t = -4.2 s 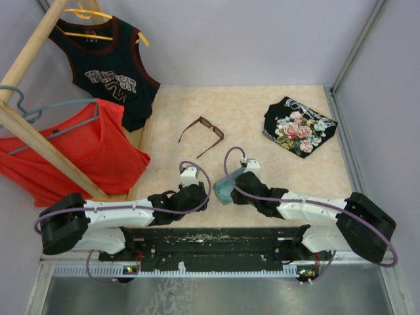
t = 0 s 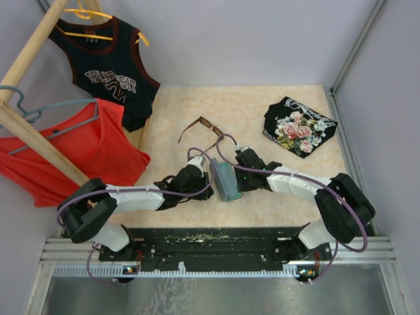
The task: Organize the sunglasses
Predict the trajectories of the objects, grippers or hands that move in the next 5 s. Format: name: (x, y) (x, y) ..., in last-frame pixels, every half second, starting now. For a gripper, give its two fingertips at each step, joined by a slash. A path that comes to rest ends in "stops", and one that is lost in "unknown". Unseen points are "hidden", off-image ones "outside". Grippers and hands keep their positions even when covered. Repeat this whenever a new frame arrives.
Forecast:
brown sunglasses: (203, 135) (203, 135) (203, 135) (203, 135) (203, 135) (203, 135) (203, 135) (203, 134) (201, 132) (199, 129) (202, 121)
robot's left gripper: (207, 191)/(213, 192) (207, 191)/(213, 192) (203, 187)/(209, 187) (189, 170)/(197, 169) (196, 131)/(204, 132) (193, 144)/(201, 145) (204, 139)/(211, 143) (208, 141)/(214, 145) (208, 144)/(210, 145) (208, 142)/(208, 142) (213, 131)/(213, 131)
robot's right gripper: (238, 189)/(242, 188) (237, 190)/(241, 190) (233, 187)/(241, 185) (240, 177)/(247, 176) (245, 180)/(252, 180) (237, 156)/(244, 154) (238, 161)/(245, 160) (240, 162)/(247, 160) (241, 162)/(248, 160) (244, 162)/(251, 160) (257, 154)/(264, 153)

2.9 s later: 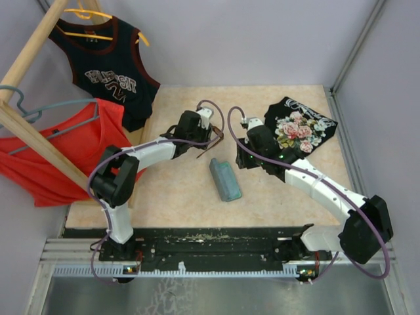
brown sunglasses: (203, 135) (203, 135) (202, 133) (199, 131) (198, 117) (228, 149) (236, 177) (242, 184) stops
robot's left gripper: (203, 138)/(210, 142) (207, 140)/(214, 144) (208, 145)/(211, 147) (209, 143)/(209, 143) (210, 129)/(210, 129) (235, 167)/(235, 167) (240, 201)/(240, 201) (242, 208)/(242, 208) stops
robot's right gripper: (237, 160)/(244, 159) (240, 162)/(246, 160) (241, 162)/(248, 161) (243, 162)/(250, 161) (253, 157)/(260, 155) (264, 159)/(272, 158) (265, 161)/(275, 159) (252, 172)/(261, 169) (251, 178)/(260, 175) (252, 180)/(258, 178) (254, 181)/(257, 179)

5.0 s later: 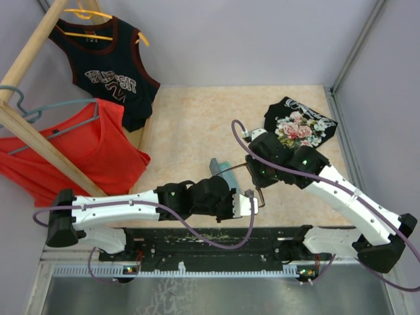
brown sunglasses: (242, 186) (243, 186) (243, 186) (243, 186) (244, 184) (247, 177) (242, 175) (237, 173) (234, 173) (233, 169) (230, 166)
robot's left gripper: (243, 211)/(243, 211) (244, 210)/(244, 210) (243, 210)/(243, 210) (243, 210)/(243, 210) (243, 198)/(244, 209) (220, 170)/(228, 185) (214, 142)/(214, 142) (224, 151)/(224, 151) (225, 155)/(225, 155) (226, 159)/(226, 159) (227, 161)/(227, 161)
robot's right gripper: (254, 181)/(258, 179) (255, 181)/(257, 180) (254, 182)/(259, 180) (256, 181)/(257, 181) (256, 181)/(256, 181) (262, 173)/(262, 173) (255, 171)/(255, 171) (251, 170)/(252, 170) (248, 169)/(248, 169) (244, 165)/(244, 165) (240, 161)/(240, 161)

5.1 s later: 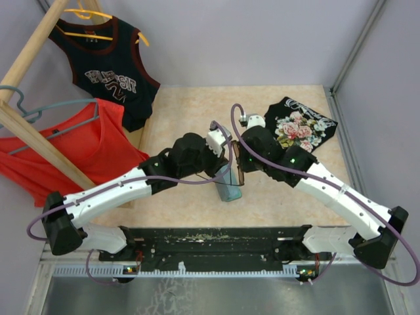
brown sunglasses: (230, 165) (228, 164) (237, 159) (238, 153) (234, 148) (234, 149) (235, 153) (236, 157) (240, 161) (251, 169) (251, 171)
robot's left gripper: (228, 162)/(228, 162) (230, 163)/(230, 163) (227, 159)/(227, 159) (211, 165)/(211, 165) (218, 174)/(218, 174) (220, 169)/(220, 169) (227, 162)/(227, 162) (231, 161)/(231, 161) (230, 161)/(230, 161) (205, 167)/(219, 171) (196, 181)/(214, 179)
robot's right gripper: (239, 161)/(239, 161) (235, 160)/(236, 160) (241, 157)/(241, 157) (250, 144)/(250, 144) (244, 142)/(244, 142) (242, 144)/(242, 144) (240, 150)/(240, 150) (237, 154)/(237, 154) (241, 156)/(241, 156) (254, 168)/(254, 168) (253, 169)/(253, 169)

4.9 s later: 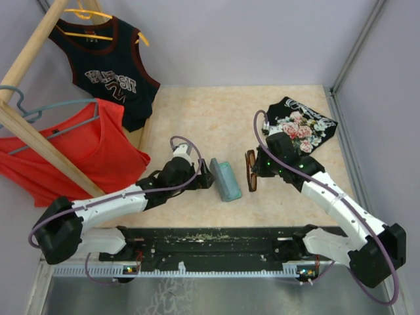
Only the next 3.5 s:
robot's left gripper: (196, 178)/(214, 177) (204, 181)/(218, 177) (210, 182)/(221, 177) (212, 183)/(221, 177) (214, 182)/(223, 177) (215, 182)/(224, 177) (216, 184)/(224, 179) (218, 182)/(226, 176)

